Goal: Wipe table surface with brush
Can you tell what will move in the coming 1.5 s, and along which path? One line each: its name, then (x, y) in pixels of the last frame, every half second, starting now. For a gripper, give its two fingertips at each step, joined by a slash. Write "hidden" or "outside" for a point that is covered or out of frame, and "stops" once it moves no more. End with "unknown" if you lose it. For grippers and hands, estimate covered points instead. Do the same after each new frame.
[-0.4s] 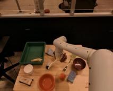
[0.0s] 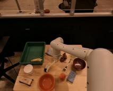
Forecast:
white dish brush: (49, 67) (53, 68) (55, 66) (51, 65)
robot's right gripper: (55, 62)/(55, 62) (59, 64)/(59, 63) (61, 62)/(61, 62) (57, 61)/(56, 60)

